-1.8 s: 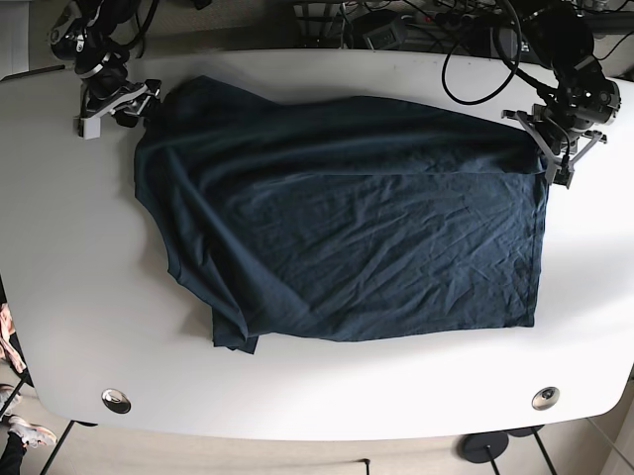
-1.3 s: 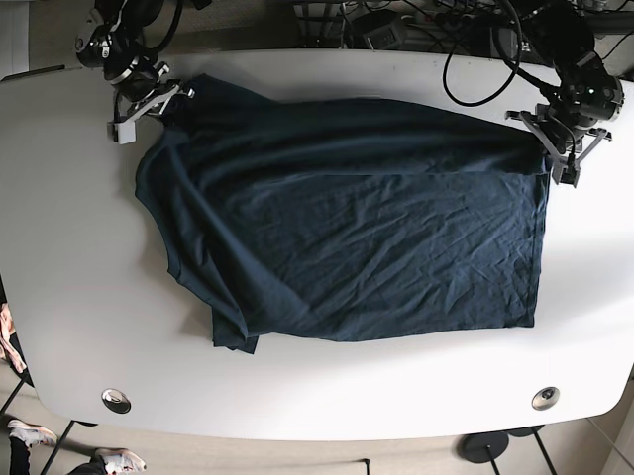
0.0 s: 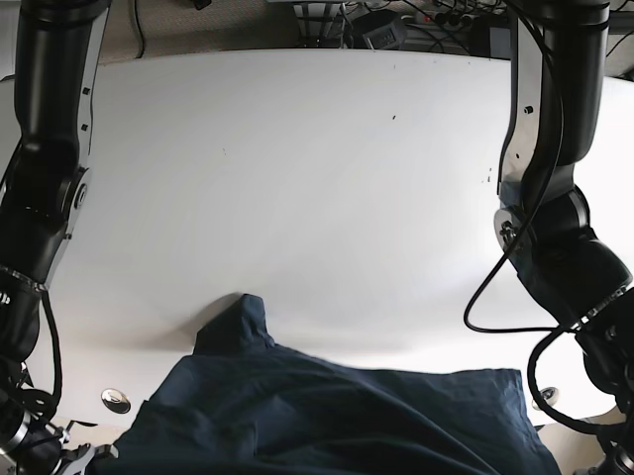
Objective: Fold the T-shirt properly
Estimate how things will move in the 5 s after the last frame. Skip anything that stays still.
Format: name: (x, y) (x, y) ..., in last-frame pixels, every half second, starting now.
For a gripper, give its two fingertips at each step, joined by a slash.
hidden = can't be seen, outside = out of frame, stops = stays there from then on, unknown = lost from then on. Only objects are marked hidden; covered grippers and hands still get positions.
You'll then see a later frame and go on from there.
dark blue T-shirt: (319, 421) (312, 354) (330, 219) (334, 217) (332, 228) (332, 228) (336, 232) (340, 236) (344, 240) stops
robot's left gripper: outside (574, 378)/(571, 378) (561, 183)/(559, 182) (557, 187)/(555, 187) (547, 219)/(529, 216) (563, 231)/(536, 227) (563, 228)/(537, 224) (563, 228)/(537, 224) (561, 217)/(535, 212) (561, 214)/(535, 210) (563, 204)/(537, 200)
robot's right gripper: outside (125, 360)/(122, 361) (146, 160)/(144, 161) (153, 164)/(151, 165) (169, 201)/(134, 202) (191, 126)/(159, 127) (251, 117)/(223, 123) (233, 184)/(231, 185) (189, 254)/(188, 254) (175, 272)/(163, 276) (169, 189)/(131, 195)

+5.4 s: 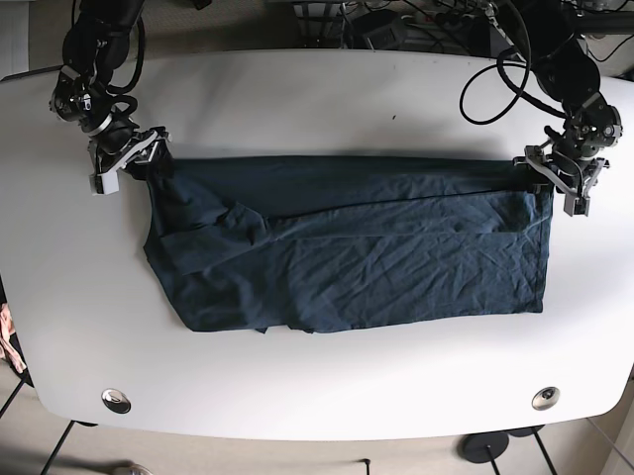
dark blue T-shirt: (344, 240) (341, 215) (339, 189) (338, 168) stops
robot's left gripper: (560, 194)/(535, 193) (543, 181)/(540, 181) (553, 125)/(550, 124) (554, 121)/(552, 120) (558, 120)/(548, 118) (584, 174)/(554, 167) (574, 233)/(545, 228) (582, 241)/(554, 243) (559, 245)/(525, 246) (535, 243)/(535, 243) (552, 249)/(551, 249)
robot's right gripper: (170, 177)/(147, 177) (159, 174)/(156, 174) (144, 124)/(139, 125) (111, 102)/(100, 104) (158, 102)/(125, 107) (149, 170)/(117, 174) (192, 261)/(161, 265) (193, 252)/(190, 252) (193, 251)/(190, 252) (193, 252)/(190, 252) (173, 263)/(170, 264)

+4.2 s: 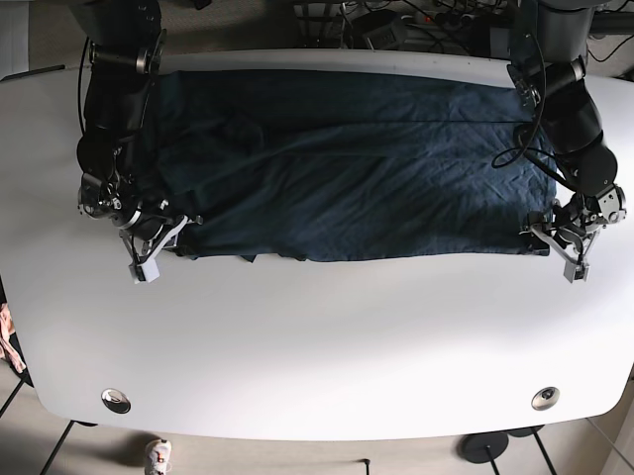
dark blue T-shirt: (341, 165) (340, 166) (337, 160) (330, 144) (326, 135) (325, 134) (325, 133) (325, 133) (325, 133) (329, 141) (323, 175)
robot's left gripper: (553, 244)/(530, 245) (545, 248)/(544, 248) (551, 238)/(550, 237) (556, 189)/(554, 189) (573, 195)/(544, 187) (545, 174)/(522, 165) (544, 172)/(521, 163) (539, 164)/(517, 155) (539, 164)/(517, 156) (532, 159)/(512, 151) (521, 193)/(502, 188)
robot's right gripper: (193, 251)/(190, 252) (190, 259)/(187, 260) (158, 255)/(155, 256) (150, 181)/(147, 181) (170, 198)/(124, 208) (231, 204)/(190, 217) (206, 217)/(203, 218) (168, 140)/(165, 140) (154, 122)/(112, 124) (185, 121)/(177, 122) (166, 189)/(161, 189)

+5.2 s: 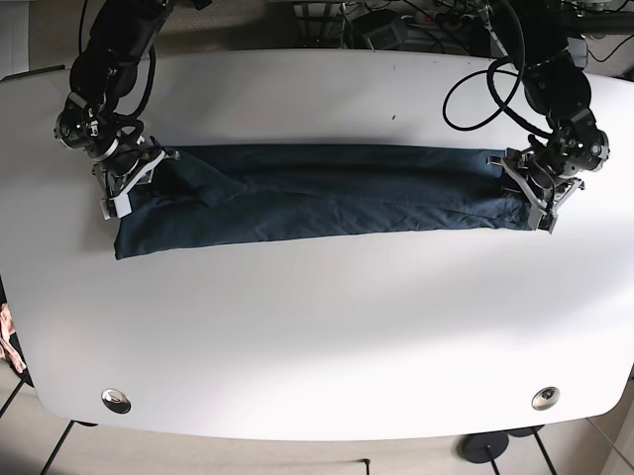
dark blue T-shirt: (318, 194) (318, 194) (318, 194) (315, 199) (257, 199) (253, 197) (249, 195) (244, 192) (236, 193) (227, 194) (222, 195)
robot's left gripper: (524, 196)/(504, 191) (561, 192)/(531, 196) (537, 190)/(510, 196) (496, 222)/(490, 219) (315, 225)/(310, 220) (279, 234)/(253, 208) (345, 224)/(335, 216) (380, 203)/(377, 201) (380, 198)/(378, 197) (387, 193)/(385, 192) (339, 244)/(336, 242)
robot's right gripper: (163, 191)/(158, 191) (163, 191)/(158, 191) (162, 191)/(158, 191) (162, 188)/(158, 188) (165, 188)/(160, 188) (166, 188)/(162, 188) (160, 205)/(154, 206) (269, 197)/(231, 211) (278, 187)/(276, 188) (239, 197)/(208, 213) (109, 202)/(81, 193)

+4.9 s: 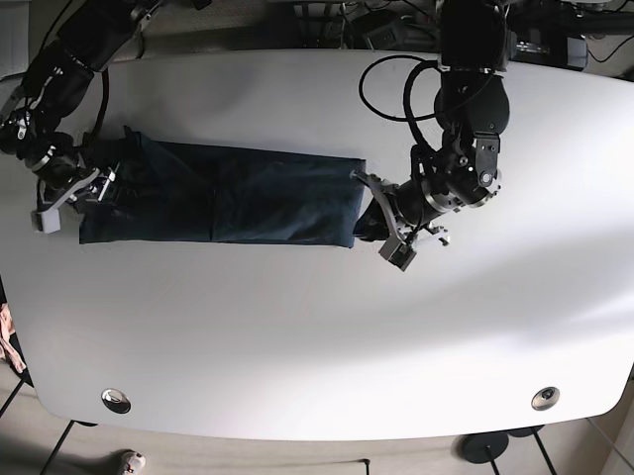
dark blue T-shirt: (220, 195) (228, 197) (232, 199) (248, 201) (276, 205) (292, 208) (292, 208) (292, 211) (293, 231) (309, 239) (318, 238)
robot's left gripper: (363, 238)/(361, 236) (326, 218)/(323, 216) (350, 221)/(348, 220) (341, 218)/(338, 217) (334, 217)/(332, 215) (333, 224)/(330, 223) (450, 239)/(448, 238) (316, 191)/(313, 188) (361, 225)/(359, 223) (377, 292)/(375, 291) (365, 302)/(330, 296)
robot's right gripper: (126, 214)/(94, 211) (94, 200)/(73, 185) (139, 196)/(136, 195) (207, 226)/(203, 227) (301, 220)/(297, 223) (330, 216)/(288, 245) (271, 227)/(224, 251) (235, 264)/(228, 266) (220, 241)/(214, 242) (251, 200)/(244, 202) (262, 194)/(255, 198)

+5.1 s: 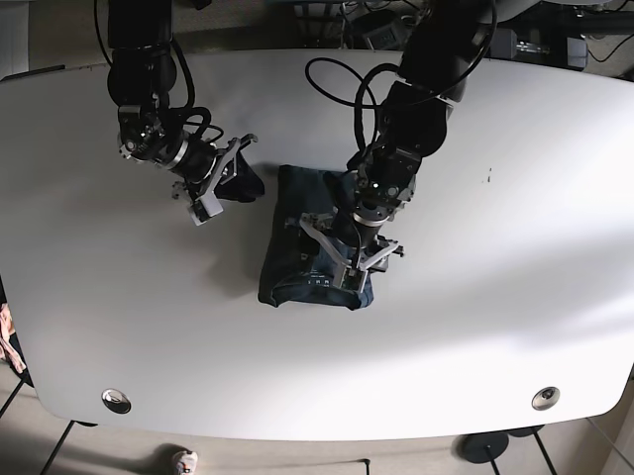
dark blue T-shirt: (319, 237) (381, 235) (577, 187) (613, 159) (628, 148) (628, 148) (628, 148) (628, 148) (628, 148) (620, 203) (588, 455)
robot's left gripper: (350, 288)/(314, 279) (412, 245)/(379, 234) (594, 193)/(567, 185) outside (622, 236)/(593, 230) (476, 225)/(439, 219) (451, 62)/(420, 62) outside outside (433, 1)/(411, 5) (440, 16)/(418, 17)
robot's right gripper: (258, 195)/(251, 199) (243, 203)/(236, 206) (243, 203)/(236, 206) (245, 211)/(238, 214) (226, 223)/(218, 227) (160, 201)/(152, 202) (178, 80)/(170, 82) outside outside (209, 21)/(203, 20) (215, 25)/(208, 26)

